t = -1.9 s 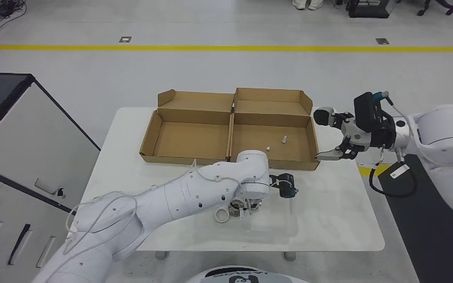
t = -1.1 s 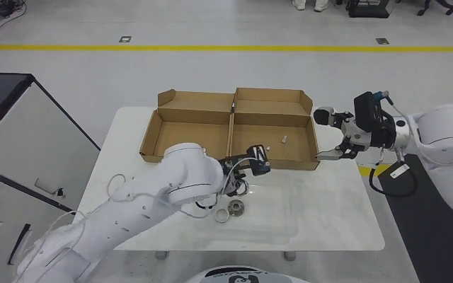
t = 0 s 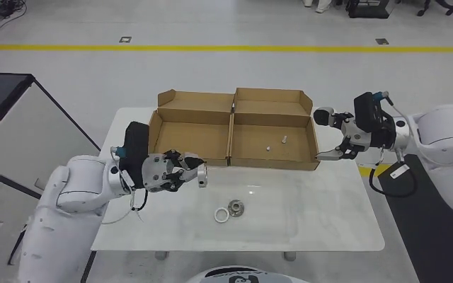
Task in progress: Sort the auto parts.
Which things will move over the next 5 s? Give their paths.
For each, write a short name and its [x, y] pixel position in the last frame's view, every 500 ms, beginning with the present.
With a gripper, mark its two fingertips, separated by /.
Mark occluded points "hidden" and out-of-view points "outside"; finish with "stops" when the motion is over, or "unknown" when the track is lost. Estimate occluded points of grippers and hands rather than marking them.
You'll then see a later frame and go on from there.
silver metal ring: [202, 175] [192, 169] [189, 167] [189, 167] [189, 167] [189, 167] [171, 163] [148, 167] [163, 173] [133, 171] [95, 167]
robot's left gripper: [207, 165]/[207, 166] [196, 155]/[196, 156] [196, 155]/[196, 156] [196, 155]/[196, 156] [196, 155]/[196, 156] [196, 155]/[196, 156] [181, 149]/[181, 150] [159, 150]/[159, 151] [179, 158]/[179, 159] [146, 153]/[145, 154] [116, 149]/[115, 150]

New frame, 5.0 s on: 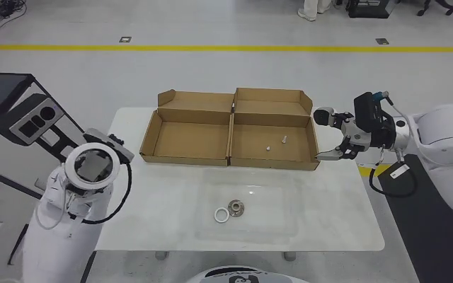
silver metal ring: [92, 166] [143, 172] [123, 171] [124, 170] [139, 166] [212, 151] [228, 130] [227, 112] [223, 111] stops
robot's left gripper: [111, 147]/[110, 149] [156, 156]/[155, 158] [138, 154]/[137, 155] [138, 154]/[137, 155] [154, 149]/[153, 150] [227, 141]/[227, 142] [236, 120]/[237, 120] [223, 109]/[223, 109] stops

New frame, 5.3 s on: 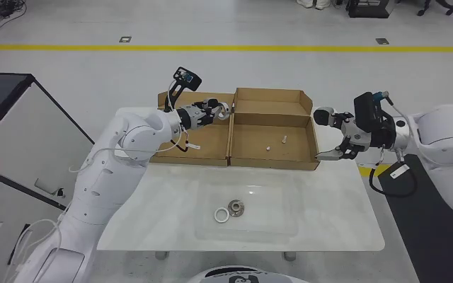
silver metal ring: [223, 111] [218, 121] [213, 130] [210, 135] [210, 140] [212, 141] [212, 141] [212, 141] [212, 141] [212, 141] hidden
robot's left gripper: [220, 108]/[220, 109] [213, 123]/[214, 123] [209, 129]/[210, 129] [207, 136]/[207, 137] [204, 140]/[204, 140] [190, 133]/[216, 142] [188, 122]/[222, 134] [187, 130]/[222, 150] [199, 139]/[230, 169] [209, 142]/[235, 177] [210, 147]/[234, 184]

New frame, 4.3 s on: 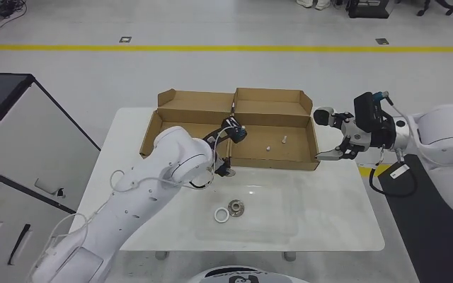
robot's left gripper: [208, 143]/[234, 177] [209, 142]/[235, 177] [220, 160]/[241, 199] [225, 171]/[241, 215] [234, 175]/[247, 218] [235, 178]/[247, 220] [230, 188]/[239, 221] [230, 194]/[237, 219] [233, 196]/[239, 218] stops

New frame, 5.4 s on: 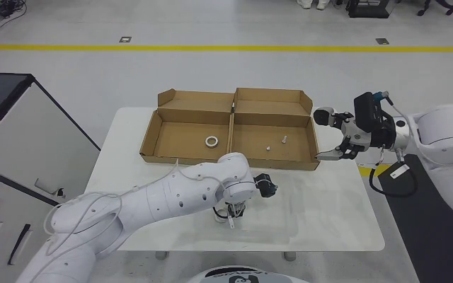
metal flange with bolt holes: [236, 208] [237, 206] [235, 198] [230, 187] [225, 176] [224, 173] [219, 170] [197, 160] [158, 146] [119, 132] [124, 127]
robot's left gripper: [232, 200]/[237, 217] [234, 204]/[235, 209] [237, 195]/[238, 201] [234, 186]/[236, 193] [223, 170]/[224, 178] [225, 171]/[226, 178] [220, 168]/[218, 175] [209, 159]/[205, 167] [188, 150]/[180, 158] [133, 128]/[117, 136] [136, 125]/[121, 131]

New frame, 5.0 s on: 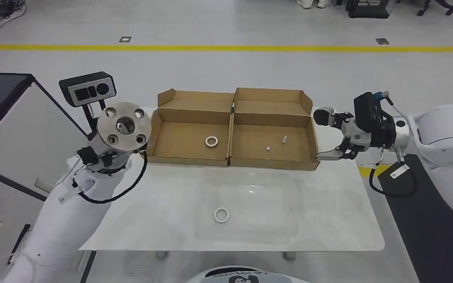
metal flange with bolt holes: [124, 127] [140, 131] [143, 130] [143, 129] [138, 128] [133, 127] [133, 127] [172, 114] [199, 92] [209, 83] [201, 97]
robot's left gripper: [136, 125]/[121, 131] [151, 129]/[137, 135] [105, 116]/[87, 122] [165, 130]/[154, 137] [144, 123]/[130, 130] [144, 125]/[130, 131] [144, 125]/[130, 131] [167, 110]/[158, 115] [208, 98]/[208, 99] [208, 80]/[212, 80] [203, 106]/[207, 107]

